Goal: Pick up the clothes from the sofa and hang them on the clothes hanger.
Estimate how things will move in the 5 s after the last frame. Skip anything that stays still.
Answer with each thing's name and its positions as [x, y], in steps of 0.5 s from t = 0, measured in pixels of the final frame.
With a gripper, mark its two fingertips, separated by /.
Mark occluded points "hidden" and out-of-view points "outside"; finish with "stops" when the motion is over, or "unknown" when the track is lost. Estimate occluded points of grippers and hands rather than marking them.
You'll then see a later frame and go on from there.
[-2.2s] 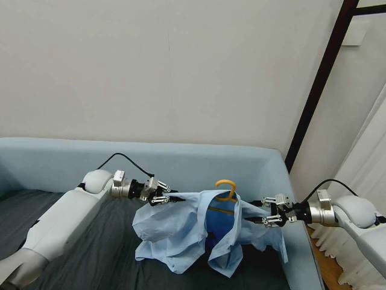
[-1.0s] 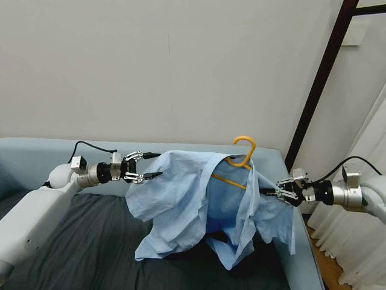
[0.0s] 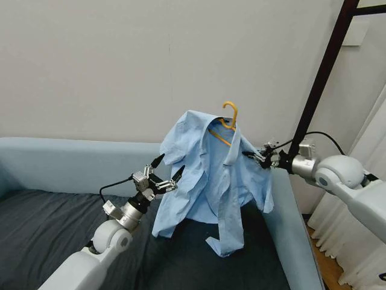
light blue shirt: [215, 176] [219, 174] [212, 155] [213, 157] [208, 150] [206, 142] [207, 155] [206, 157] [208, 156] [210, 155] [211, 154]
orange clothes hanger: [222, 130] [216, 120] [212, 101] [210, 105] [206, 93] [202, 84] [203, 97] [204, 100] [206, 99] [209, 97] [212, 95]
robot's left gripper: [164, 155]/[182, 166] [178, 162]/[198, 169] [181, 147]/[201, 151] [193, 147]/[204, 149] [181, 140]/[190, 141] [186, 135]/[201, 138] [187, 133]/[196, 134] [188, 126]/[188, 126] [185, 109]/[185, 109] [187, 130]/[187, 130] [177, 145]/[184, 146]
robot's right gripper: [245, 152]/[245, 152] [238, 139]/[238, 139] [234, 124]/[233, 124] [233, 128]/[233, 128] [227, 116]/[227, 116] [227, 102]/[227, 102] [227, 124]/[227, 124] [227, 123]/[227, 123] [231, 122]/[231, 123] [232, 121]/[231, 122] [233, 118]/[232, 119]

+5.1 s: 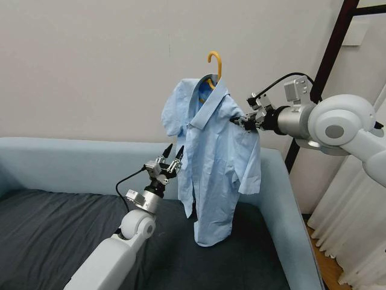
light blue shirt: [212, 153] [211, 155] [212, 158] [214, 159] [215, 159] [217, 157] [222, 154] [230, 147] [240, 134] [279, 122] [309, 112]
orange clothes hanger: [213, 95] [211, 97] [212, 100] [213, 102] [214, 103] [217, 101] [224, 95] [237, 86] [253, 68] [301, 47] [332, 29]
robot's left gripper: [173, 146]/[183, 148] [172, 129]/[191, 130] [177, 108]/[195, 107] [182, 99]/[189, 98] [192, 83]/[192, 83] [203, 97]/[203, 97] [185, 115]/[193, 116] [140, 165]/[158, 163] [133, 173]/[155, 169] [133, 170]/[156, 166] [130, 165]/[153, 161]
robot's right gripper: [233, 118]/[232, 118] [230, 120]/[230, 120] [231, 124]/[231, 125] [233, 126]/[233, 126] [235, 127]/[234, 127] [234, 126]/[234, 126] [242, 120]/[241, 120] [251, 113]/[250, 113] [269, 94]/[268, 94] [311, 79]/[310, 79] [341, 63]/[340, 63]

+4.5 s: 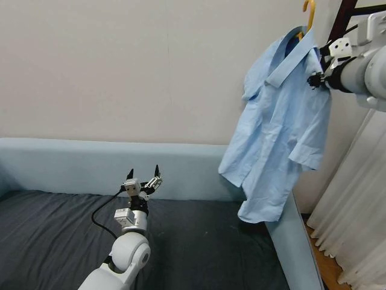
light blue shirt: [279, 122] [309, 112] [326, 127] [327, 128] [327, 118] [326, 117] [326, 117] [326, 117] [325, 117] [324, 117] [322, 117]
orange clothes hanger: [301, 47] [332, 29] [361, 48] [362, 45] [360, 37] [356, 35] [355, 36] [355, 39] [354, 44] [352, 47] [350, 47]
robot's left gripper: [133, 170]/[156, 166] [130, 165]/[153, 161] [122, 168]/[146, 163] [107, 171]/[132, 165] [106, 168]/[130, 162] [111, 166]/[135, 161] [109, 166]/[132, 160] [109, 166]/[132, 161] [112, 167]/[135, 162] stops
robot's right gripper: [311, 79]/[310, 79] [341, 63]/[340, 63] [374, 79]/[373, 79] [373, 71]/[372, 71] [368, 56]/[367, 56] [356, 58]/[355, 58] [355, 59]/[354, 59] [352, 63]/[352, 63] [354, 65]/[354, 65] [355, 67]/[348, 66] [363, 62]/[335, 59]

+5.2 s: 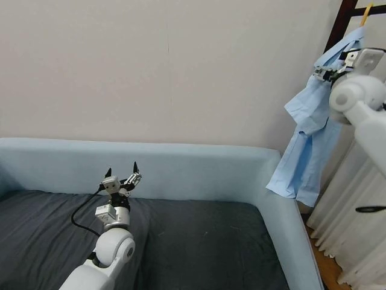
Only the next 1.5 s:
robot's left gripper: [111, 169]/[134, 163] [96, 177]/[120, 169] [108, 191]/[132, 184] [115, 211]/[141, 203]
robot's right gripper: [353, 71]/[323, 66] [330, 96]/[302, 94] [297, 154]/[270, 155] [295, 198]/[266, 198]

